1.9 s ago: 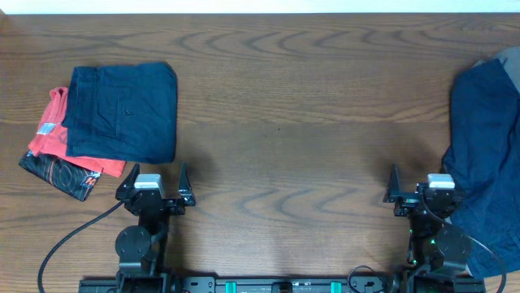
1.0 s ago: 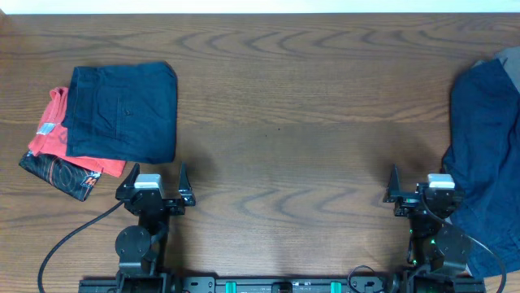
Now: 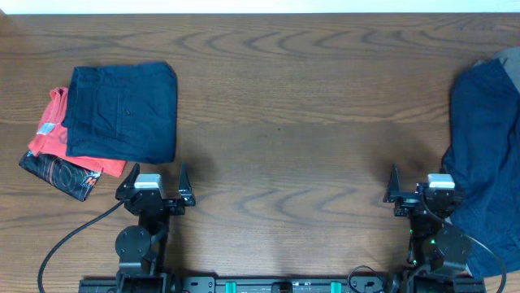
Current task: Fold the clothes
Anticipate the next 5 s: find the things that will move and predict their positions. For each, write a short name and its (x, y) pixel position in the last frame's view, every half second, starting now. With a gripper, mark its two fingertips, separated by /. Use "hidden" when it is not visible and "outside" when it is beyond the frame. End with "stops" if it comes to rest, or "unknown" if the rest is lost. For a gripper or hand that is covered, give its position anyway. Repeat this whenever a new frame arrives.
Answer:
navy blue shorts: (490, 166) (490, 166) (490, 166) (490, 165) (490, 163) (490, 155) (476, 140) (426, 138) (387, 129) (380, 120) (379, 120)
grey shorts: (500, 159) (500, 159) (500, 159) (499, 159) (497, 159) (493, 159) (475, 152) (470, 146) (466, 142) stops
robot's left gripper: (139, 165)/(183, 165) (144, 171)/(185, 168) (144, 174)/(186, 168) (149, 175)/(189, 169) (149, 175)/(190, 169) (149, 175)/(190, 169) (149, 175)/(190, 169) (149, 173)/(189, 167) (153, 170)/(192, 161) (204, 159)/(236, 150) (270, 151)/(299, 151)
robot's right gripper: (395, 165)/(441, 166) (395, 165)/(439, 169) (404, 154)/(448, 162) (427, 167)/(465, 180) (446, 190)/(461, 197) (453, 185)/(453, 185) (481, 95)/(481, 95) (393, 68)/(393, 68) (312, 93)/(348, 92) (416, 123)/(456, 143) (434, 135)/(473, 159)

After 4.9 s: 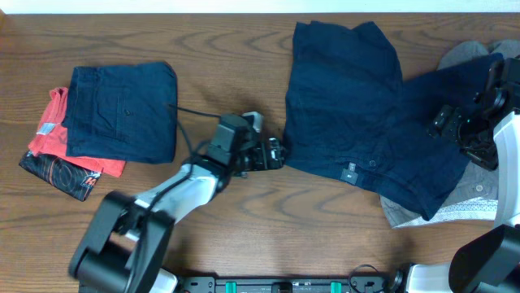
navy blue shorts: (380, 120) (373, 118) (320, 111) (284, 111) (266, 112) (266, 112) (264, 117) (261, 125) (259, 131) stops
grey shorts: (466, 142) (461, 143) (414, 147) (379, 148) (363, 148) (363, 148) (375, 158) (390, 171) (402, 180) (417, 179) (437, 202)
robot's left gripper: (259, 152)/(289, 150) (293, 160)/(294, 160) (208, 101)/(209, 101) (180, 154)/(205, 136) (239, 197)/(269, 186) (269, 209)/(287, 205) (236, 211)/(236, 210) (196, 197)/(197, 196) (201, 209)/(202, 209) (201, 208)/(202, 208) (201, 199)/(202, 199)
robot's right gripper: (434, 134)/(473, 158) (434, 135)/(473, 158) (435, 134)/(474, 157) (428, 138)/(461, 154) (399, 163)/(428, 174) (415, 175)/(430, 182) (448, 199)/(448, 199) (468, 191)/(474, 202) (396, 136)/(401, 137) (406, 145)/(406, 145) (481, 179)/(485, 186)

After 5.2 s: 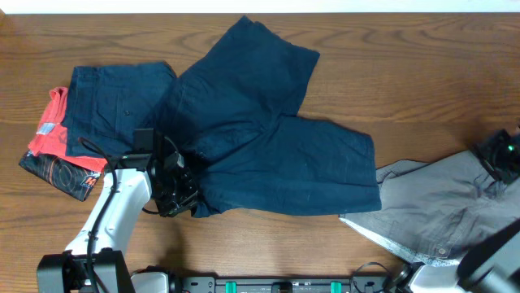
navy blue shorts: (258, 130) (258, 130) (258, 130) (258, 133) (262, 144) (313, 149) (314, 149) (319, 148) (328, 132) stops
robot's left gripper: (201, 200)/(202, 199) (201, 200)/(202, 199) (201, 202)/(202, 201) (202, 212)/(202, 212) (229, 244)/(229, 244) (223, 217)/(224, 217) (220, 199)/(227, 195) (229, 179)/(230, 179) (238, 120)/(239, 120) (236, 102)/(237, 102) (239, 162)/(266, 152)
robot's right gripper: (471, 146)/(481, 159) (388, 175)/(398, 183) (366, 202)/(376, 211) (370, 206)/(370, 206) (420, 162)/(420, 162) (458, 111)/(458, 111) (445, 110)/(445, 110) (446, 128)/(446, 128) (435, 162)/(435, 162) (433, 165)/(433, 165) (432, 149)/(438, 153)

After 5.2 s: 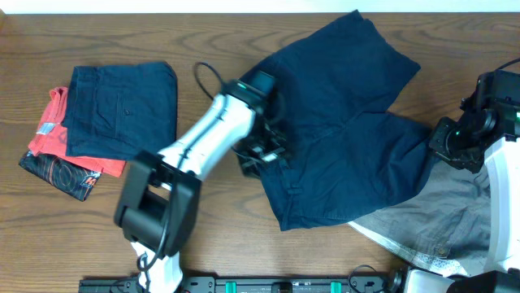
navy blue shorts: (329, 128) (329, 128) (327, 129) (324, 131) (314, 130) (294, 126) (284, 120) (274, 115) (270, 114) (282, 117) (300, 119)
robot's left gripper: (264, 177)/(290, 166) (275, 223)/(311, 204) (283, 236)/(311, 210) (297, 224)/(298, 223) (256, 225)/(257, 224) (216, 192)/(217, 192) (188, 135)/(188, 134) (179, 122)/(194, 103) (185, 163)/(206, 137) (185, 165)/(208, 139) (198, 149)/(224, 130)
robot's right gripper: (433, 149)/(440, 153) (437, 152)/(445, 156) (436, 152)/(443, 156) (436, 152)/(443, 156) (436, 159)/(436, 159) (419, 100)/(419, 100) (375, 54)/(375, 54) (332, 47)/(345, 49) (342, 111)/(347, 111) (375, 129)/(377, 129) (385, 131)/(393, 133)

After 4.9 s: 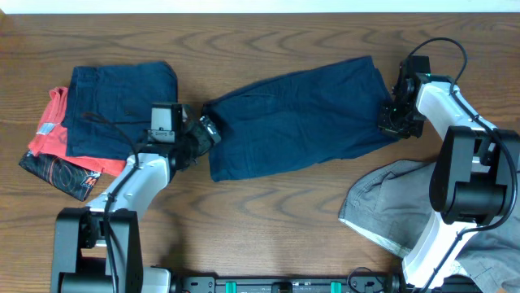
navy blue shorts: (299, 119) (304, 119) (302, 131) (271, 131) (259, 141) (279, 133) (290, 132) (297, 134) (299, 136) (299, 136) (296, 147)
robot's left gripper: (194, 149)/(220, 129) (221, 142)/(236, 132) (228, 161)/(229, 160) (218, 128)/(219, 128) (217, 112)/(218, 111) (232, 109)/(233, 108) (279, 103)/(280, 103) (281, 95)/(301, 89) (246, 96)/(267, 90) (244, 132)/(262, 127) (247, 196)/(261, 190)
robot's right gripper: (386, 132)/(393, 134) (390, 111)/(399, 113) (355, 120)/(355, 120) (280, 162)/(280, 162) (240, 178)/(241, 177) (329, 122)/(329, 122) (339, 146)/(339, 146) (352, 155)/(354, 155) (322, 130)/(323, 129) (329, 162)/(330, 162) (349, 110)/(357, 109)

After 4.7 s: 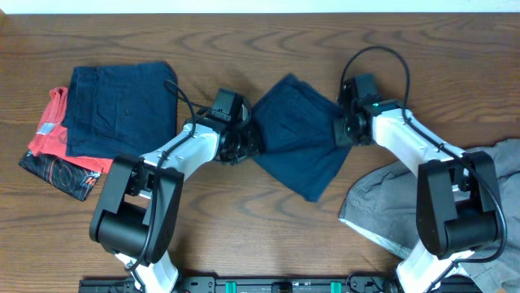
navy blue shorts: (300, 137) (293, 153) (289, 163) (286, 160) (271, 147) (144, 114) (116, 113) stops
robot's left gripper: (251, 155)/(264, 151) (239, 175)/(272, 166) (229, 121)/(262, 124) (263, 149)/(274, 151) (236, 124)/(237, 124) (88, 103)/(88, 103) (50, 134)/(77, 106) (138, 124)/(174, 109) (157, 196)/(198, 186) (136, 192)/(182, 189) (126, 206)/(173, 207)
robot's right gripper: (343, 135)/(350, 135) (346, 119)/(356, 117) (356, 121)/(373, 119) (358, 126)/(375, 124) (358, 129)/(375, 127) (358, 129)/(375, 127) (355, 129)/(378, 127) (352, 118)/(386, 119) (383, 155)/(421, 167) (397, 162)/(439, 171) (388, 204)/(429, 215)

